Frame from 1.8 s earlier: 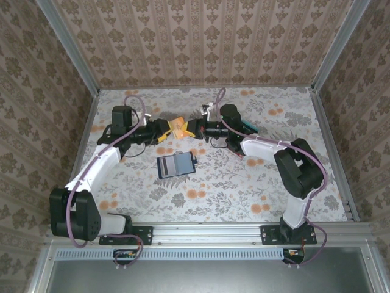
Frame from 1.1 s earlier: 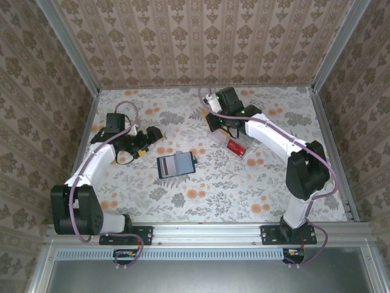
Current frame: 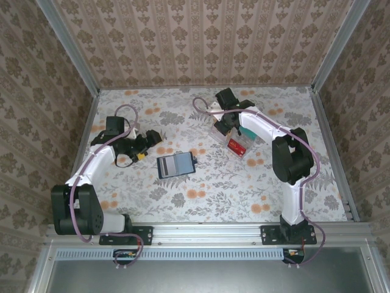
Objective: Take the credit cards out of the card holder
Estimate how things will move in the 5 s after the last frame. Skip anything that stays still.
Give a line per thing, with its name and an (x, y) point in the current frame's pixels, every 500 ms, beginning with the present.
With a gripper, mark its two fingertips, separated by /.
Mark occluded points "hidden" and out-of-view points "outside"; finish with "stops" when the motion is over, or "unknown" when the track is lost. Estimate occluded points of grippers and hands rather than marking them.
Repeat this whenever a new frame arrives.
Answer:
robot's left gripper: (147, 153)/(161, 141) (147, 154)/(161, 142) (146, 155)/(159, 143) (145, 158)/(159, 146) (148, 165)/(159, 155) (158, 166)/(162, 162) (161, 167)/(163, 166) stops
robot's right gripper: (222, 125)/(223, 125) (223, 127)/(224, 126) (223, 126)/(228, 122) (216, 123)/(227, 119) (174, 155)/(184, 155) (172, 164)/(178, 165) (175, 163)/(179, 164) (173, 161)/(176, 161) (175, 162)/(178, 162) (176, 162)/(177, 162) (180, 162)/(181, 162)

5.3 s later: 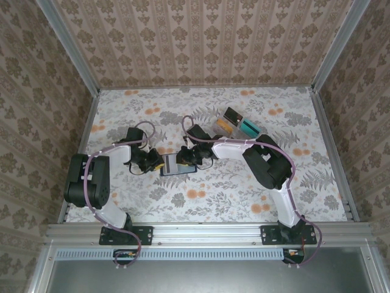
white card with black stripe: (172, 164) (172, 164) (172, 164) (173, 162) (174, 162) (174, 162) (176, 160) (187, 150) (190, 128) (193, 117) (196, 115)
robot's left gripper: (162, 166)/(163, 164) (163, 163)/(165, 162) (165, 164)/(166, 163) (164, 163)/(166, 162) (164, 164)/(166, 162) (165, 164)/(166, 163) (165, 164)/(166, 163) (165, 151)/(171, 146) (180, 130)/(184, 125) (187, 117)/(187, 117) (189, 117)/(190, 114)
robot's right gripper: (177, 162)/(180, 163) (177, 163)/(179, 164) (177, 164)/(179, 164) (179, 163)/(179, 163) (179, 162)/(182, 163) (177, 161)/(181, 162) (182, 161)/(182, 161) (191, 148)/(192, 148) (196, 126)/(196, 126) (198, 117)/(198, 118) (199, 115)/(199, 115)

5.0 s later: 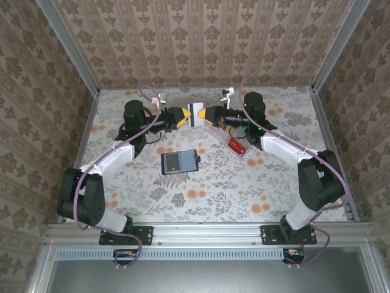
white card with black stripe: (196, 115) (221, 117) (222, 123) (218, 129) (219, 132) stops
robot's left gripper: (189, 116)/(190, 114) (165, 146)/(177, 136) (156, 153)/(171, 142) (155, 155)/(171, 145) (156, 155)/(171, 145) (156, 156)/(171, 146) (149, 159)/(165, 148) (137, 165)/(152, 152) (141, 166)/(153, 154) (155, 163)/(161, 157) (164, 165)/(169, 160)
robot's right gripper: (199, 115)/(199, 115) (232, 115)/(232, 115) (222, 123)/(222, 123) (219, 128)/(220, 128) (220, 132)/(222, 130) (219, 128)/(222, 125) (210, 135)/(218, 130) (172, 162)/(184, 158) (176, 163)/(185, 161) (181, 163)/(187, 162) (181, 163)/(187, 162)

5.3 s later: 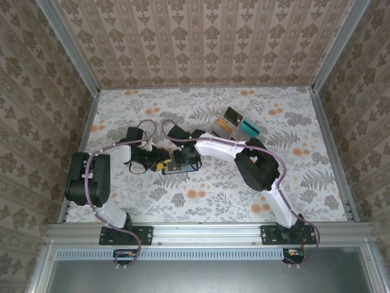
black credit card: (174, 161) (175, 161) (178, 157) (182, 153) (185, 158) (186, 160) (188, 160) (190, 159) stops
robot's left gripper: (166, 165)/(171, 160) (169, 163)/(171, 161) (169, 160)/(172, 157) (180, 156)/(188, 149) (169, 157)/(179, 148) (163, 162)/(173, 153) (169, 162)/(176, 156) (174, 159)/(178, 155) (177, 164)/(181, 161) stops
robot's right gripper: (181, 163)/(187, 162) (181, 163)/(187, 162) (179, 153)/(189, 153) (188, 149)/(199, 149) (184, 149)/(195, 149) (180, 159)/(189, 160) (189, 155)/(193, 155) (191, 157)/(195, 158) (191, 157)/(196, 157) (196, 156)/(200, 157) (196, 157)/(200, 157)

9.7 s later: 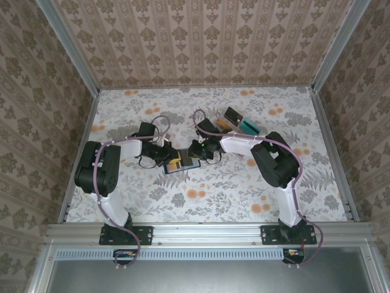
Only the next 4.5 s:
black credit card: (186, 157) (171, 153) (172, 138) (174, 127) (188, 120) (207, 113) (227, 107) (233, 108) (232, 112) (232, 115)
robot's left gripper: (180, 159)/(180, 159) (166, 155)/(166, 155) (168, 139)/(168, 139) (169, 129)/(169, 129) (168, 128)/(169, 126) (149, 141)/(161, 129) (147, 141)/(159, 129) (150, 140)/(162, 127) stops
robot's right gripper: (190, 156)/(194, 157) (188, 155)/(195, 157) (178, 136)/(186, 141) (175, 124)/(178, 129) (179, 125)/(179, 125) (213, 117)/(213, 117) (232, 104)/(232, 104) (237, 112)/(237, 112) (236, 113)/(236, 113) (233, 117)/(238, 113)

